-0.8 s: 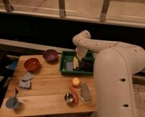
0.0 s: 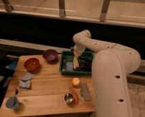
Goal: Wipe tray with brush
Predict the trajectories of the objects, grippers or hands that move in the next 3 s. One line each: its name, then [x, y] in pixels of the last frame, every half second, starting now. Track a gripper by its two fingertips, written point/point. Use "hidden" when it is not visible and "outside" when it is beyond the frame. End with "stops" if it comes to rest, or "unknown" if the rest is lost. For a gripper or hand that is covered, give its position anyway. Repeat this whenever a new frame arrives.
black brush: [83, 59] [78, 60] [83, 62] [84, 62] [78, 61] [74, 61] [79, 61]
robot's right gripper: [79, 56]/[80, 55] [72, 56]/[73, 56] [79, 59]/[79, 58] [81, 58]/[81, 58] [70, 58]/[71, 58] [71, 59]/[71, 58] [74, 59]/[75, 58]

